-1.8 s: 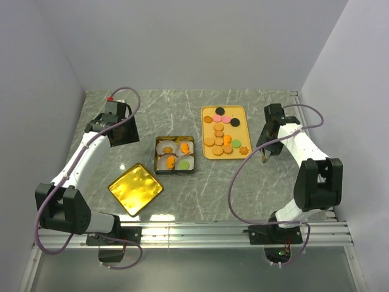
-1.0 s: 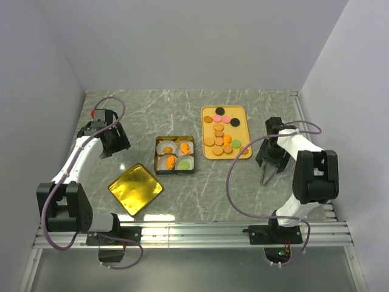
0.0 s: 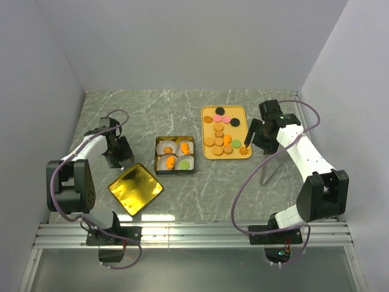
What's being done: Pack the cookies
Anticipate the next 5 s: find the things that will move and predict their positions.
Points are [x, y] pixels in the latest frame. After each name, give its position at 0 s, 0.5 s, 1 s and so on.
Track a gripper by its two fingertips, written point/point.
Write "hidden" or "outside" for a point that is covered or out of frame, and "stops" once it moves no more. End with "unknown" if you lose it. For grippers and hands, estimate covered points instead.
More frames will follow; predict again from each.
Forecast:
patterned tin lid with gold inside: [136, 189] [139, 188] [146, 181] [145, 172] [137, 137] [141, 112] [144, 104] [150, 113] [176, 121] [181, 116] [181, 111]
square tin with cookies in paper cups: [174, 155] [175, 155] [179, 148] [179, 140] stops
robot's left gripper: [121, 167]/[133, 161] [129, 170]/[138, 167] [130, 169]/[134, 169] [123, 167]/[124, 167] [111, 129]/[112, 129] [117, 107]/[118, 107] [109, 94]/[109, 94] [123, 103]/[123, 103] [145, 108]/[145, 108] [149, 110]/[149, 110] [144, 113]/[158, 118]
robot's right gripper: [248, 147]/[264, 153] [249, 149]/[265, 155] [248, 150]/[264, 156] [245, 140]/[261, 146] [211, 117]/[226, 122] [182, 112]/[192, 122] [177, 112]/[186, 128] [176, 116]/[185, 133] [177, 118]/[186, 137] [183, 121]/[184, 124] [178, 105]/[178, 108]

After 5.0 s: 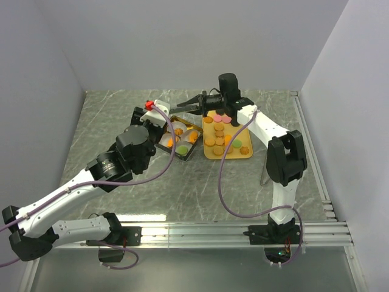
patterned tin lid with gold inside: [181, 111] [198, 90] [225, 85] [246, 107] [246, 113] [245, 117] [238, 118] [211, 114] [183, 115] [167, 117] [168, 123]
robot's left gripper: [144, 112]/[158, 117] [147, 118]/[167, 127] [142, 116]/[160, 121] [155, 126]/[166, 127] [159, 125]/[167, 126] [161, 129]/[164, 129] [158, 134]/[159, 134] [140, 137]/[153, 133] [130, 136]/[137, 128] [143, 133]/[150, 125] [144, 133]/[151, 126]
robot's right gripper: [178, 106]/[178, 109] [198, 85]/[198, 88] [246, 77]/[245, 80] [264, 105]/[264, 108] [263, 110]/[263, 113] [263, 112]/[264, 115] [259, 112]/[259, 115] [223, 106]/[224, 107] [194, 107]/[195, 109] [179, 108]/[180, 109] [180, 113]/[181, 115]

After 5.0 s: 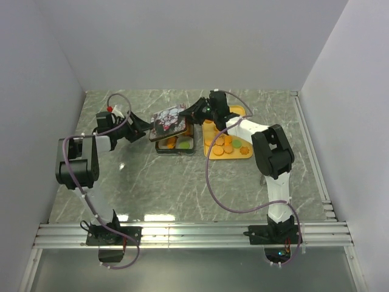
patterned tin lid with gold inside: [168, 123] [171, 129] [174, 133] [176, 134] [177, 134] [176, 135] [177, 135] [177, 135] [178, 136] stops
robot's left gripper: [146, 134]/[152, 126] [159, 134]/[165, 128] [160, 135]/[169, 131] [161, 132]/[171, 128] [163, 133]/[174, 129] [162, 131]/[176, 125] [164, 129]/[180, 124] [164, 128]/[180, 124] [166, 130]/[182, 126] stops
robot's right gripper: [181, 114]/[182, 116] [184, 121]/[185, 123] [187, 124]/[194, 130] [202, 126]/[209, 132] [207, 139]/[209, 141] [195, 144]/[197, 145] [195, 145]/[196, 146] [194, 145]/[195, 146] [201, 139]/[202, 140] [187, 126]/[187, 126] [187, 143]/[187, 143]

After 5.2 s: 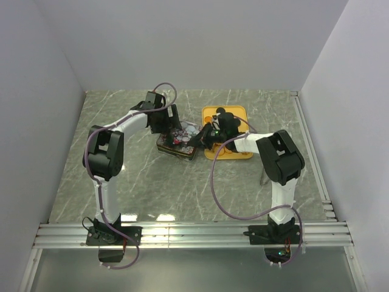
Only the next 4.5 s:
robot's left gripper: [165, 132]/[181, 128] [143, 129]/[160, 123] [133, 121]/[151, 114] [129, 131]/[147, 123] [111, 146]/[131, 137] [110, 160]/[130, 155] [111, 142]/[131, 138] [110, 142]/[129, 139] [111, 139]/[130, 136] [111, 139]/[131, 136]
robot's right gripper: [188, 144]/[188, 144] [191, 145]/[191, 145] [197, 138]/[197, 138] [210, 133]/[215, 135] [223, 144]/[233, 144] [232, 131]/[251, 133] [253, 143]/[272, 149] [257, 142]/[276, 146] [255, 138]/[274, 140] [255, 136]/[274, 138]

